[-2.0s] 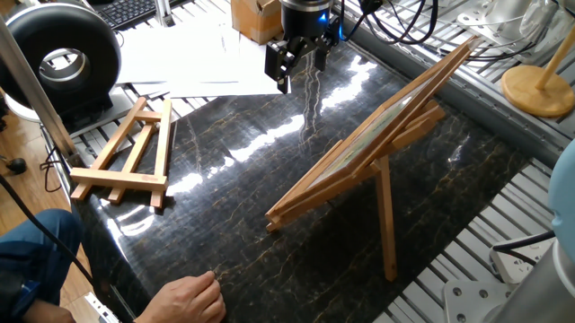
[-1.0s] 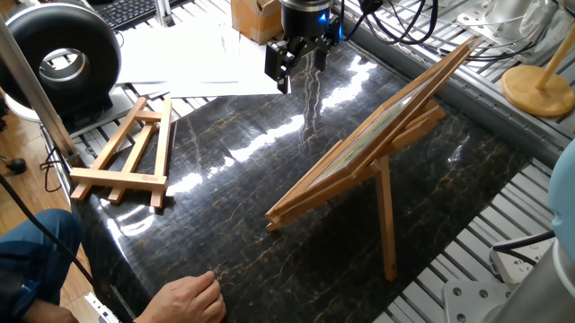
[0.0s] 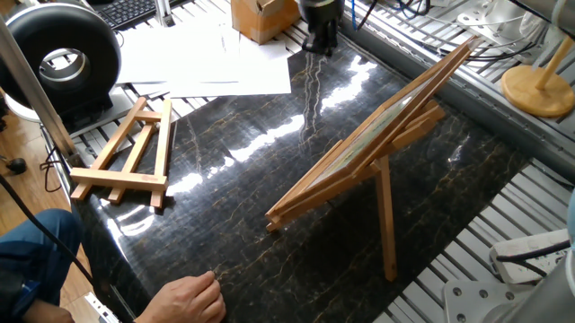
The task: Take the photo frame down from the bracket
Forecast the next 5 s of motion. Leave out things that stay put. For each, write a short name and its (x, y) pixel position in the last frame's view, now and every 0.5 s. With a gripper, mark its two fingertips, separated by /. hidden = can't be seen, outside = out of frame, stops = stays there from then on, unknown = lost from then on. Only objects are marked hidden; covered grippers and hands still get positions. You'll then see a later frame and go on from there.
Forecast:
gripper: (328, 51)/(328, 51) (334, 42)/(334, 42) (334, 31)/(334, 31) (336, 27)/(336, 27) (329, 19)/(329, 18) (319, 36)/(319, 36) (363, 50)/(343, 34) (396, 48)/(370, 33) (414, 49)/(388, 36) (416, 45)/(389, 30) (421, 43)/(379, 19)

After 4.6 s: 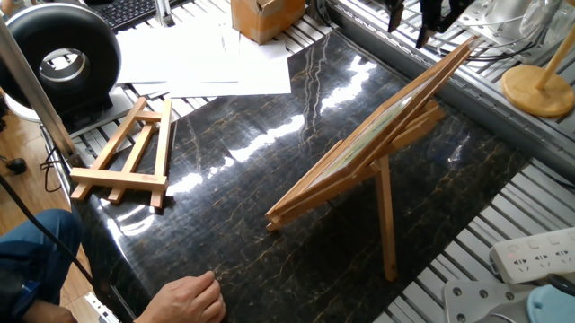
wooden photo frame: (370, 135) (370, 135) (370, 135) (370, 135) (370, 135) (370, 135) (370, 134) (369, 133) (365, 131) (358, 127) (344, 121)
gripper: (415, 43)/(387, 28) (429, 45)/(385, 20) (450, 64)/(401, 35) (446, 80)/(399, 49) (438, 92)/(393, 61) (436, 98)/(391, 67) (428, 102)/(386, 73) (417, 102)/(381, 75) (409, 100)/(375, 75) (403, 94)/(380, 77) (388, 75)/(384, 72)

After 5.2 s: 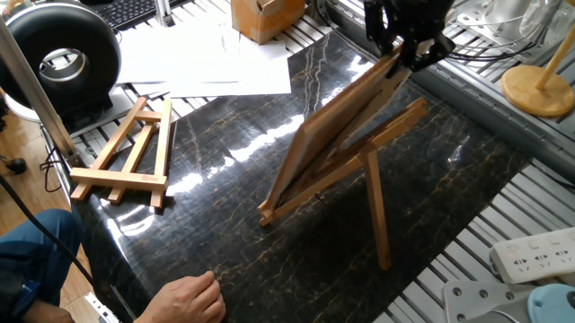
wooden photo frame: (339, 119) (320, 99) (301, 79) (282, 59) (280, 57) (277, 55) (276, 53) (273, 49) (267, 40) (263, 36) (271, 53)
gripper: (382, 70)/(381, 69) (367, 55)/(367, 54) (342, 36)/(342, 36) (324, 17)/(323, 16) (308, 1)/(308, 1) (311, 8)/(311, 8) (315, 8)/(315, 7) (317, 13)/(317, 13) (319, 18)/(319, 17) outside outside

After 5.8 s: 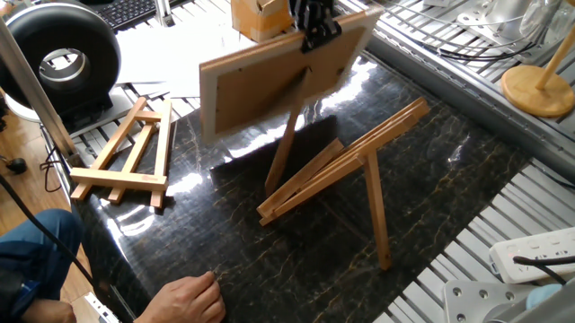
wooden photo frame: (283, 81) (293, 91) (297, 96) (298, 97) (295, 94) (288, 96) (282, 102) (280, 105) (277, 106) stops
gripper: (302, 47)/(302, 47) (312, 61)/(312, 61) (314, 62)/(314, 62) (314, 64)/(314, 64) (310, 60)/(310, 59) (301, 61)/(301, 60) (299, 67)/(298, 67) (296, 70)/(296, 70) (295, 78)/(285, 67) (297, 81)/(281, 64) (301, 79)/(281, 59)

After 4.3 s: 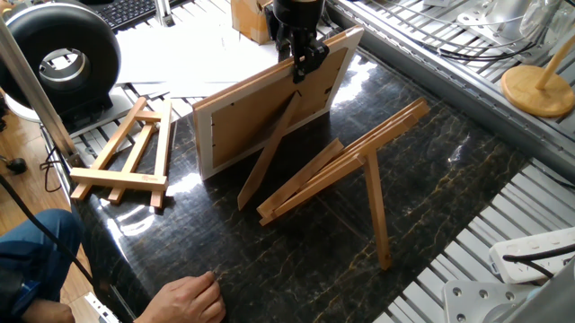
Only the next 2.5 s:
gripper: (297, 80)/(282, 65) (299, 80)/(281, 61) (308, 77)/(284, 55) (316, 49)/(314, 46) (334, 25)/(334, 24) (335, 15)/(335, 15)

